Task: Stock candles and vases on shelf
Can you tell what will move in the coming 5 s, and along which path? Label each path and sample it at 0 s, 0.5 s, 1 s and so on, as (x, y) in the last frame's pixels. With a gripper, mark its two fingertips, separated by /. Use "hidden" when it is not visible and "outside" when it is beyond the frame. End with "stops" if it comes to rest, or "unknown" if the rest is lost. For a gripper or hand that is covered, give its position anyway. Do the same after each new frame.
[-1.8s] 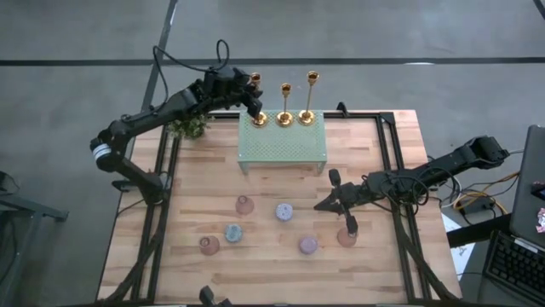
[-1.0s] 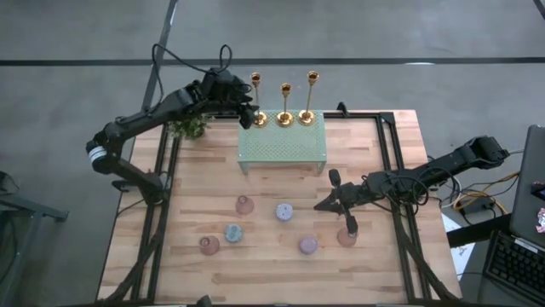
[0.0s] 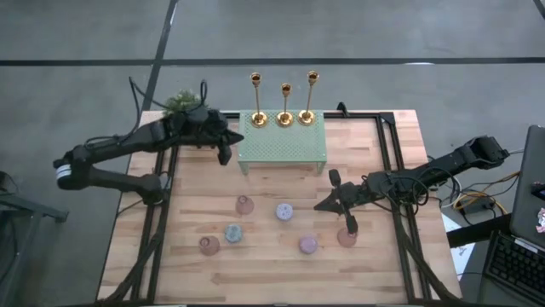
pink glass vase: (244, 205) (244, 205) (244, 205) (244, 205) (244, 206) (245, 206) (247, 205) (245, 199) hidden (264, 151) (272, 137)
robot's left gripper: (242, 135)/(242, 136) (245, 162)/(246, 172) (241, 189)/(239, 200) (242, 196)/(240, 207) (244, 197)/(243, 208) (244, 200)/(244, 205) (246, 201)/(246, 203) (249, 194)/(249, 195) (249, 171)/(249, 173) (256, 144)/(256, 145) (264, 130)/(264, 132)

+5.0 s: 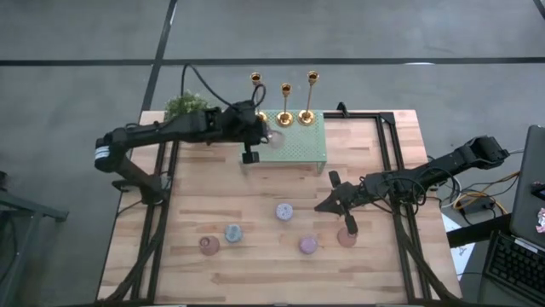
pink glass vase: (272, 137) (261, 133) hidden hidden hidden hidden (255, 132) stops
robot's left gripper: (264, 130)/(264, 132) (255, 129)/(255, 130) (251, 127)/(250, 128) (252, 126)/(252, 128) (254, 124)/(254, 128) (245, 124)/(245, 132) (221, 145)/(222, 153) (210, 187)/(211, 195) (203, 214)/(203, 222) (200, 227)/(201, 235) (196, 234)/(197, 245)

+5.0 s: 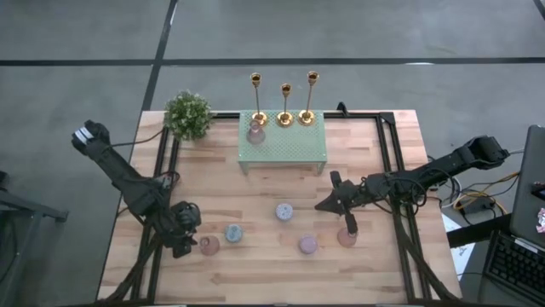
pink glass vase: (209, 245) (215, 245) (216, 245) (219, 245) (219, 245) (225, 247) (238, 245) (251, 241) (258, 240) stops
small green potted plant: (188, 116) (188, 116) (188, 116) (189, 116) (189, 116) (190, 117) (192, 117) (195, 117) (198, 118) stops
robot's left gripper: (196, 234)/(197, 245) (203, 246)/(202, 257) (212, 240)/(211, 252) (219, 242)/(218, 253) (222, 244)/(221, 251) (229, 244)/(228, 252) (240, 236)/(240, 244) (254, 235)/(255, 243) (261, 234)/(261, 242) (266, 236)/(267, 244) (265, 234)/(267, 246)

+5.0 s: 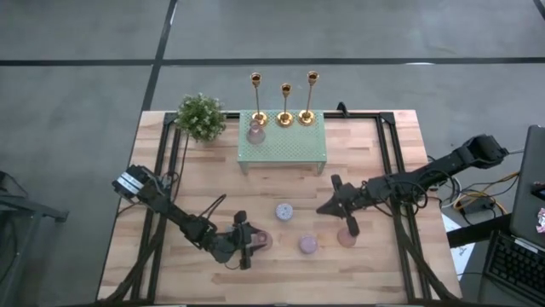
robot's left gripper: (265, 234)/(267, 246) (261, 238)/(261, 256) (249, 232)/(248, 247) (240, 228)/(240, 228) (226, 228)/(226, 228) (221, 223)/(221, 223) (218, 219)/(218, 219) (217, 213)/(217, 213) (215, 203)/(215, 203) (213, 196)/(213, 196) (213, 189)/(213, 191)
robot's right gripper: (316, 212)/(316, 212) (310, 219)/(310, 219) (290, 237)/(289, 233) (281, 251)/(278, 242) (270, 258)/(267, 246) (265, 254)/(263, 236) (261, 256)/(259, 239) (260, 256)/(258, 239) (258, 254)/(257, 240) (258, 251)/(257, 241) (258, 249)/(257, 241)

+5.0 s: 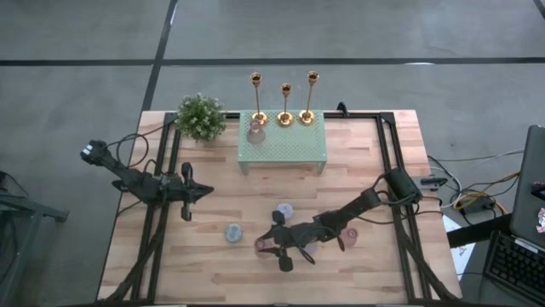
pink glass vase: (263, 247) (262, 246) (260, 232) (269, 197) (278, 161) (282, 144) (284, 131) stops
robot's right gripper: (258, 249)/(257, 241) (256, 248)/(255, 239) (254, 234)/(254, 225) (268, 194)/(270, 185) (275, 157)/(278, 150) (279, 137)/(283, 130) (282, 127)/(287, 121) stops

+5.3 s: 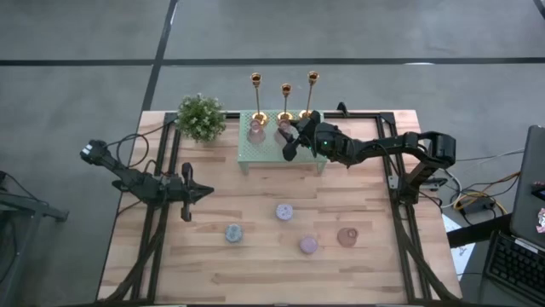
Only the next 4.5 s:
robot's right gripper: (278, 129)/(285, 121) (279, 130)/(288, 118) (284, 143)/(293, 128) (295, 176)/(299, 157) (312, 205)/(312, 187) (334, 220)/(335, 204) (350, 237)/(352, 222) (361, 245)/(364, 230) (360, 248)/(365, 234) (350, 246)/(357, 230)

